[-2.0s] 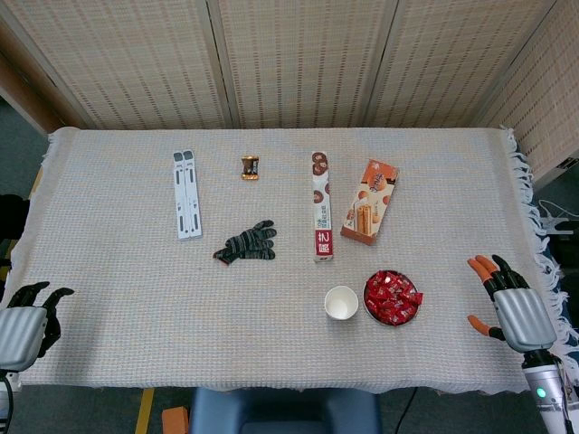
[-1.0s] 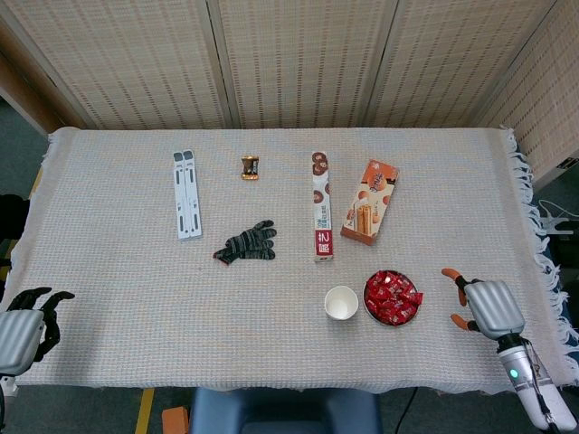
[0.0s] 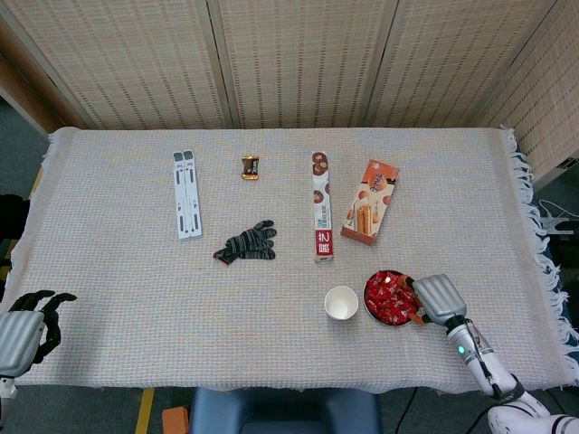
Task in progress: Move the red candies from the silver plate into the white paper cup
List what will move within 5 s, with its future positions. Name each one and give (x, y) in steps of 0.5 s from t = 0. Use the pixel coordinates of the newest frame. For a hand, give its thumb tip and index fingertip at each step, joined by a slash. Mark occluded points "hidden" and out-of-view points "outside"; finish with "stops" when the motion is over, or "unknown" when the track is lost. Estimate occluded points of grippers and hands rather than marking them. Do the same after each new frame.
red wrapped candy: (404, 301) (404, 301) (407, 301) (389, 303) (359, 304) (348, 304) (336, 307) stops
right robot hand: (410, 315)/(400, 283) (406, 308)/(404, 295) (406, 307)/(404, 295) (386, 309)/(385, 297) (355, 310)/(353, 299) (347, 308)/(344, 296) (352, 313)/(341, 287) (378, 309)/(368, 277) (390, 310)/(385, 279) (390, 310)/(385, 284) (391, 307)/(387, 289)

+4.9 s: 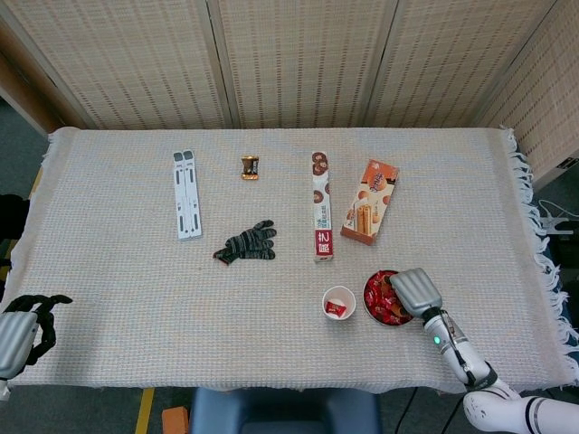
red wrapped candy: (387, 301) (385, 298) (368, 300) (350, 302) (349, 307) (337, 307) stops
right robot hand: (392, 307)/(388, 289) (389, 305)/(384, 289) (373, 307)/(365, 290) (355, 309)/(346, 293) (353, 314)/(344, 298) (351, 312)/(342, 293) (373, 310)/(356, 269) (401, 312)/(382, 266) (406, 320)/(394, 283) (404, 318)/(395, 290) (402, 315)/(396, 297)

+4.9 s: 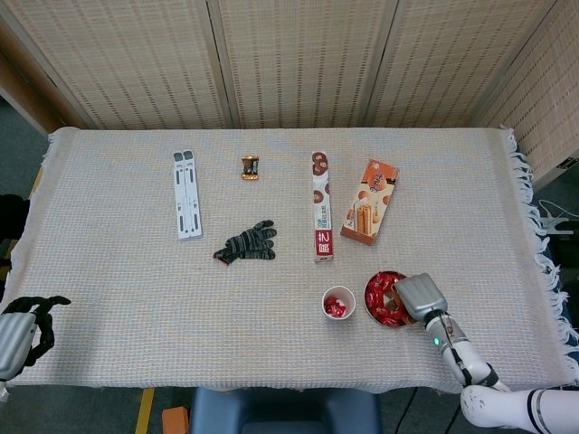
red wrapped candy: (400, 307) (401, 304) (394, 297) (367, 296) (344, 297) (341, 299) (339, 301) stops
right robot hand: (403, 316)/(395, 297) (401, 310)/(398, 297) (394, 305)/(391, 290) (367, 304)/(364, 291) (342, 305)/(340, 293) (337, 306)/(336, 295) (339, 307)/(335, 294) (357, 308)/(344, 280) (383, 315)/(368, 276) (393, 319)/(382, 284) (392, 314)/(386, 294)

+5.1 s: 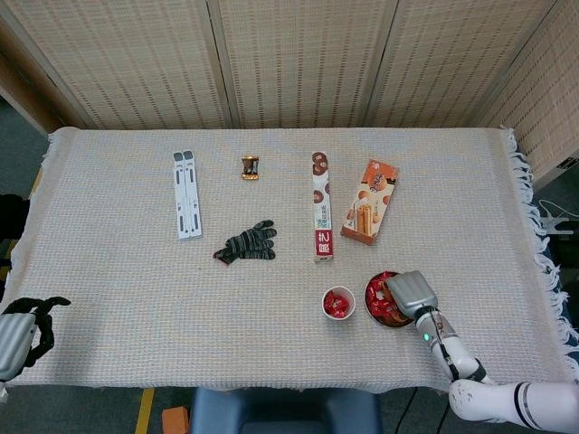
red wrapped candy: (385, 307) (389, 307) (385, 304) (359, 306) (345, 305) stops
right robot hand: (391, 313)/(387, 297) (394, 311)/(392, 300) (392, 307)/(389, 297) (365, 309)/(362, 298) (352, 308)/(349, 298) (348, 307)/(346, 297) (353, 311)/(344, 291) (373, 309)/(361, 278) (391, 316)/(381, 281) (385, 315)/(375, 287) (381, 315)/(372, 286)

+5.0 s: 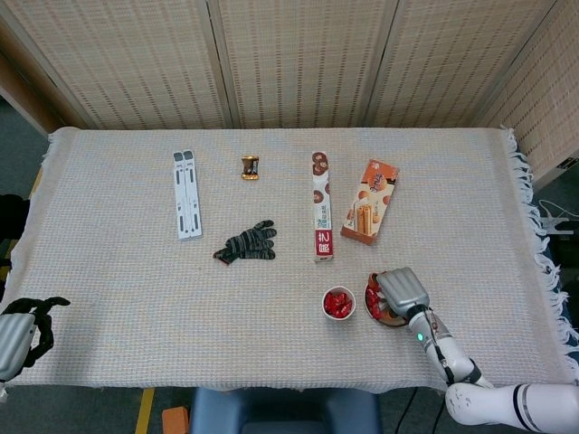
red wrapped candy: (372, 298) (374, 301) (375, 305) (375, 310) (378, 312) (379, 310) (373, 306) (346, 307) stops
right robot hand: (381, 315)/(372, 286) (380, 316)/(372, 289) (381, 317)/(374, 294) (382, 319)/(375, 300) (383, 319)/(379, 305) (384, 315)/(380, 303) (377, 311)/(375, 299) (353, 310)/(350, 300) (353, 307)/(346, 300) (379, 310)/(371, 293) (395, 313)/(388, 292)

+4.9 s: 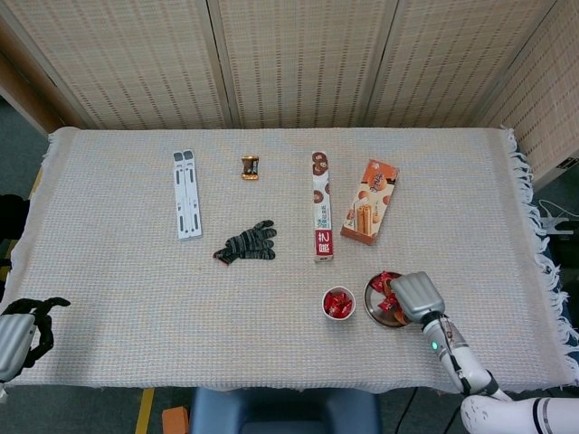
red wrapped candy: (388, 303) (388, 304) (392, 315) (387, 310) (366, 305) (350, 302) (342, 302) stops
right robot hand: (395, 314)/(387, 292) (394, 310)/(390, 293) (397, 316)/(394, 306) (392, 315)/(392, 305) (371, 309)/(372, 301) (356, 307)/(356, 298) (365, 305)/(359, 287) (388, 306)/(380, 281) (403, 307)/(397, 282) (402, 308)/(397, 287) (402, 307)/(400, 297)

